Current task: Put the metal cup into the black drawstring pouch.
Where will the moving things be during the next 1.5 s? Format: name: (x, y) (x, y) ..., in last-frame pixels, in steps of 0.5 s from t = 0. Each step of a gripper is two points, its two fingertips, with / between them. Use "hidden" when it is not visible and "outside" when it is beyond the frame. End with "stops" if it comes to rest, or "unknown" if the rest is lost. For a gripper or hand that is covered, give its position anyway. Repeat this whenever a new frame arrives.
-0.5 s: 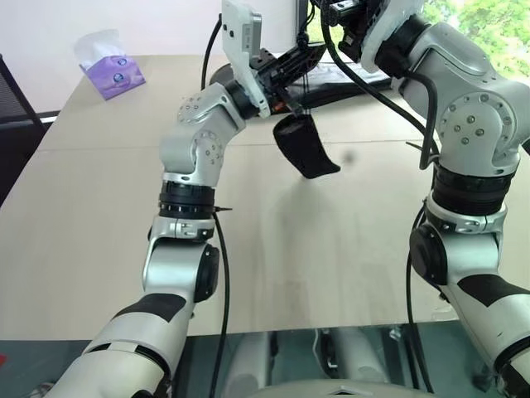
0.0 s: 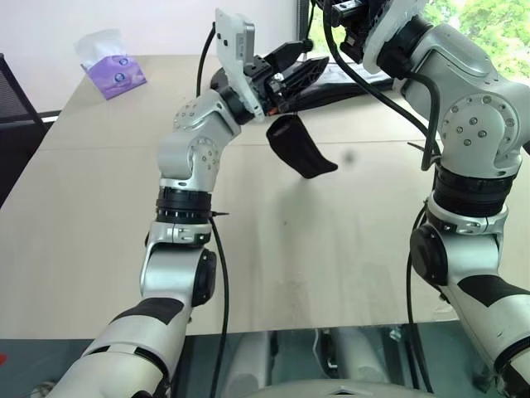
black drawstring pouch: (298, 148) (296, 148) (309, 146) (303, 172)
left gripper: (311, 43)/(329, 57) (317, 32)/(328, 44) (309, 116)/(312, 120) (284, 148)/(293, 158)
right gripper: (313, 1)/(316, 0) (313, 4)/(316, 3) outside (371, 36)/(387, 33)

